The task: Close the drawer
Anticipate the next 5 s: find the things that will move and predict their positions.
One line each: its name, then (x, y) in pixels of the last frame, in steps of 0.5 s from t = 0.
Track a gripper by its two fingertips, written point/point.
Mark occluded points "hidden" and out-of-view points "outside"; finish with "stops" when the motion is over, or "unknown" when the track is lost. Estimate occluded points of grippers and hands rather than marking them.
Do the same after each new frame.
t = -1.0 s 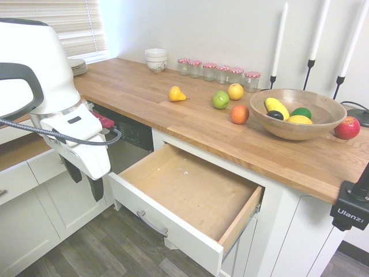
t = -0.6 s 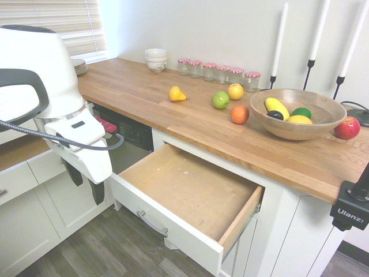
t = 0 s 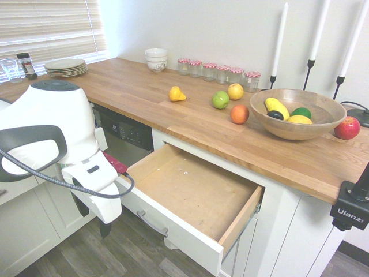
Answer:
white wooden drawer: (186, 204) (186, 204) (186, 204) (186, 204) (186, 204) (186, 204) (186, 204) (187, 203) (194, 196) (201, 188) (206, 182)
gripper: (107, 238)/(89, 220) (116, 270)/(97, 250) (135, 273)/(116, 256) (147, 261)/(128, 245) (146, 255)/(129, 243) (142, 249)/(132, 242) (139, 244)/(137, 243) (147, 237)/(147, 237) (163, 229)/(163, 229) (175, 213)/(175, 213) (186, 199)/(186, 199)

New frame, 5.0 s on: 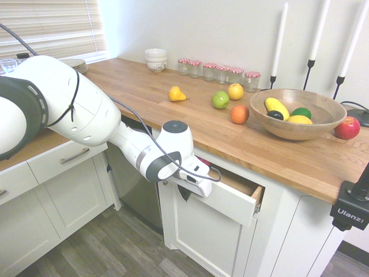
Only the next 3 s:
gripper: (186, 199)/(186, 199) (194, 193)/(194, 193) (196, 193)/(196, 193) (195, 193)/(195, 193) (187, 197)/(187, 197) (168, 208)/(168, 208) (134, 226)/(132, 224)

